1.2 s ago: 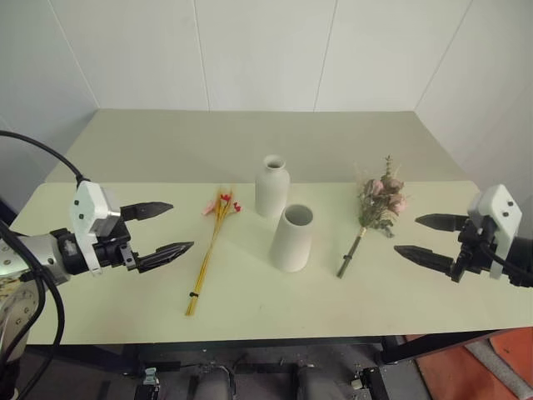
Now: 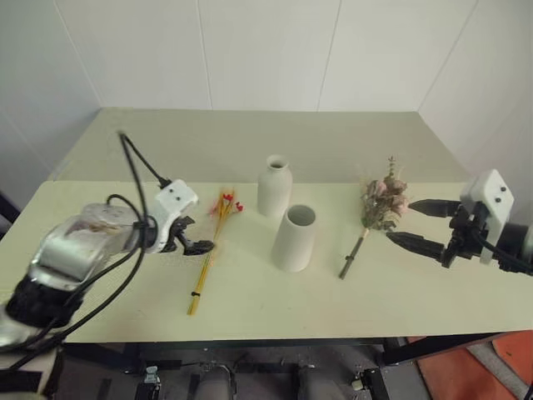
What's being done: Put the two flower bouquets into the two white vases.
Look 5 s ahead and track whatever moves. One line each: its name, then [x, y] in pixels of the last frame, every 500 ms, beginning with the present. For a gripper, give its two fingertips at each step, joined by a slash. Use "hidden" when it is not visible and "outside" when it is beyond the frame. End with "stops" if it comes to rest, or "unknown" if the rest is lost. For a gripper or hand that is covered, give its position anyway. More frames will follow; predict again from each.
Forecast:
yellow wheat bouquet with red and pink flowers: [212, 240] [208, 238] [209, 151] [231, 82] [263, 63] [284, 60] [286, 84] [289, 108] [289, 113] stops
pink rose bouquet with green leaves: [375, 210] [375, 210] [375, 210] [375, 210] [375, 210] [375, 210] [375, 210] [375, 210] [373, 210] [390, 165] [391, 76]
left gripper: [195, 221]/[215, 245] [203, 238]/[214, 249] [206, 170]/[210, 173] [227, 111]/[232, 114] [262, 89]/[267, 91] [280, 84]/[285, 88] [250, 118]/[261, 135] [221, 153]/[236, 182] [207, 190]/[215, 231] [206, 205]/[209, 251] [193, 204]/[198, 250]
right gripper: [408, 206]/[386, 234] [407, 209]/[385, 238] [408, 209]/[385, 239] [408, 209]/[383, 239] [409, 210]/[381, 239] [409, 210]/[380, 235] [399, 214]/[371, 229] [389, 218]/[362, 222] [366, 226]/[353, 230] [370, 194]/[364, 198] [365, 125]/[361, 128]

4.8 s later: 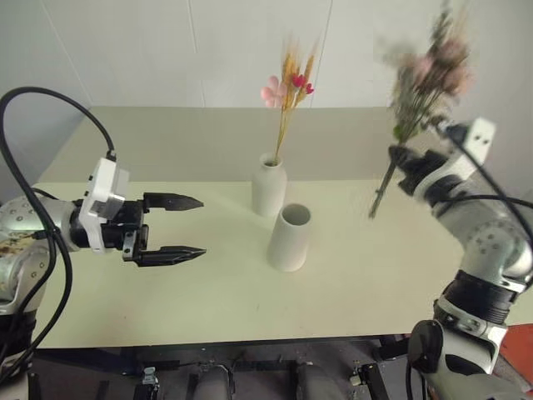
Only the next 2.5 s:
pink rose bouquet with green leaves: [420, 98] [347, 43] [316, 77] [296, 130] [293, 149] [296, 152]
left gripper: [204, 204]/[207, 251] [177, 205]/[186, 248] [177, 203]/[187, 246] [177, 196]/[187, 238] [179, 194]/[189, 236] [177, 199]/[187, 241]
right gripper: [393, 147]/[389, 149] [323, 93]/[318, 96] [297, 141]/[293, 143] [311, 193]/[290, 202] [373, 205]/[349, 225] [407, 214]/[384, 238]

